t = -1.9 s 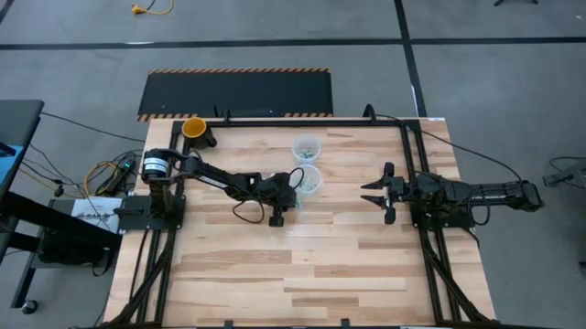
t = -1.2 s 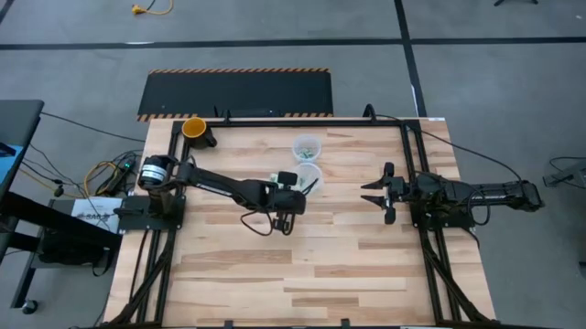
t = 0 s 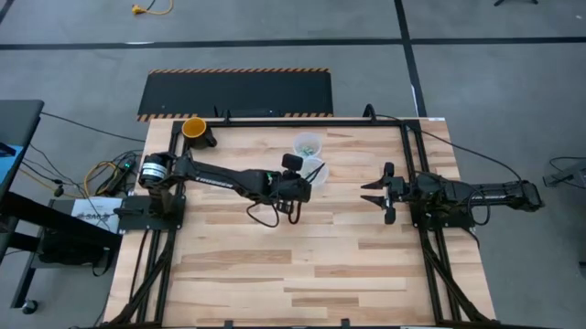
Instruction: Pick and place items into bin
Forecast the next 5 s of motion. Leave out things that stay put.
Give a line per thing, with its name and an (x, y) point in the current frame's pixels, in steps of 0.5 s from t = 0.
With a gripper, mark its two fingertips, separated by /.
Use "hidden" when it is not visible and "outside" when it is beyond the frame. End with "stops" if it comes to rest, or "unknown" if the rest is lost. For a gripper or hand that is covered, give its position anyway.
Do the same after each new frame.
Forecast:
small green and white packet: hidden hidden (274, 180) hidden hidden hidden hidden hidden hidden (279, 171) (293, 168)
robot's left gripper: (300, 178)/(300, 179) (313, 176)/(313, 177) (307, 164)/(307, 171) (279, 188)/(279, 195) (277, 192)/(278, 198) (277, 184)/(277, 190) (272, 181)/(272, 187) (267, 180)/(268, 186) (266, 178)/(266, 178) (271, 169)/(271, 169) (296, 170)/(296, 170)

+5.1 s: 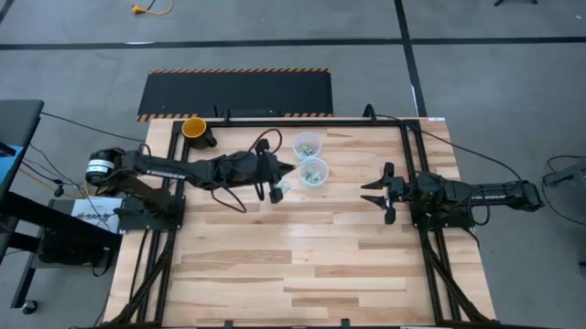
small green and white packet: (297, 167) (305, 171) (305, 172) (306, 173) stops
small green and white packet: (272, 192) (272, 192) (272, 192) (272, 192) (272, 192) (272, 192) (272, 192) (273, 192) (276, 192) hidden (310, 175)
robot's left gripper: (295, 167)/(295, 167) (304, 169)/(304, 169) (303, 170)/(303, 170) (304, 171)/(304, 171) (303, 169)/(305, 174) (272, 179)/(274, 185) (268, 192)/(270, 199) (270, 194)/(272, 201) (271, 196)/(272, 201) (270, 184)/(270, 184) (302, 176)/(302, 176)

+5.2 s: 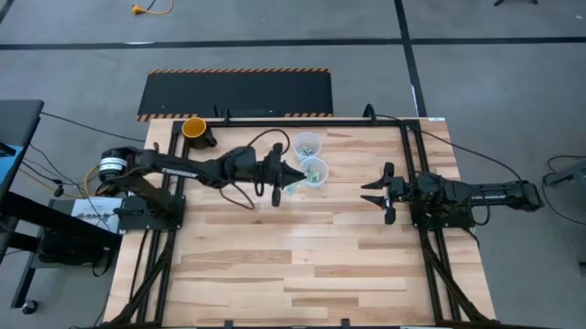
small green and white packet: (310, 175) (312, 177) (313, 179) (313, 190) (311, 199) (310, 199) (310, 199) (310, 199) hidden hidden hidden
robot's left gripper: (306, 175)/(306, 175) (308, 178)/(308, 178) (310, 181)/(310, 181) (310, 176)/(310, 179) (308, 174)/(309, 178) (296, 200)/(296, 204) (300, 205)/(299, 209) (309, 196)/(307, 200) (315, 203)/(313, 207) (319, 211)/(316, 213) (318, 199)/(317, 199)

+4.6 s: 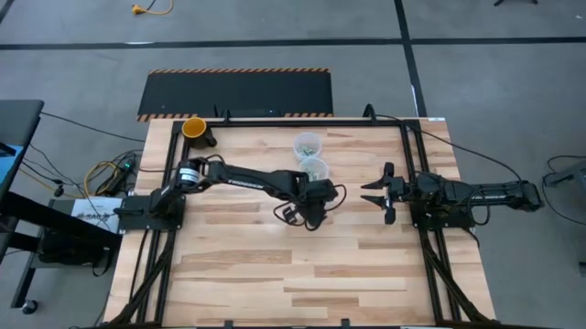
robot's left gripper: (320, 208)/(316, 210) (318, 199)/(317, 199) (318, 201)/(312, 204) (314, 202)/(306, 206) (314, 204)/(306, 208) (314, 203)/(307, 207) (312, 205)/(307, 208) (310, 208)/(310, 208) (310, 206)/(310, 206) (317, 203)/(317, 203) (315, 174)/(315, 174)

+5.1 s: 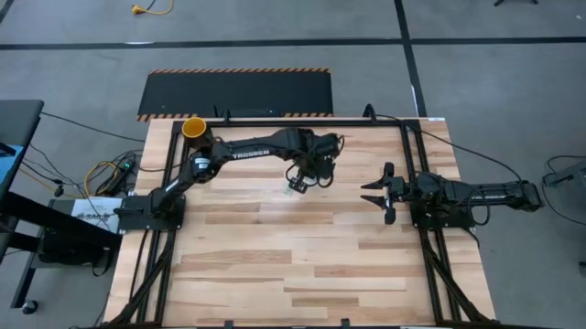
robot's left gripper: (315, 173)/(315, 173) (312, 166)/(310, 169) (300, 162)/(299, 165) (280, 168)/(280, 169) (279, 170)/(279, 172) (294, 176)/(294, 177) (292, 177)/(292, 178) (290, 184)/(291, 190) (286, 182)/(289, 192) (284, 180)/(287, 190) (289, 183)/(293, 193)

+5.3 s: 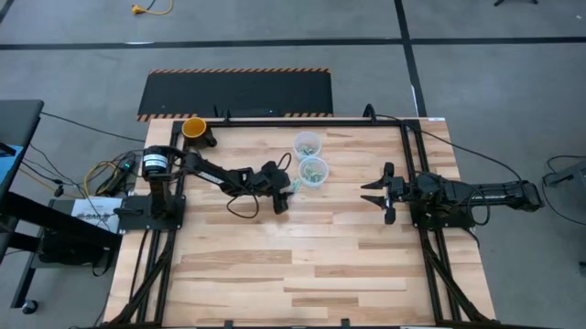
small green and white packet: (294, 186) (294, 185) (288, 182) (286, 178) (301, 175) (311, 173) stops
robot's left gripper: (288, 186)/(290, 195) (288, 191)/(288, 193) (283, 193)/(283, 193) (280, 180)/(280, 180) (305, 179)/(305, 179) (307, 174)/(307, 175) (306, 172)/(307, 176) (276, 158)/(277, 163) (239, 171)/(240, 176) (237, 176)/(238, 181) (236, 182)/(238, 186)

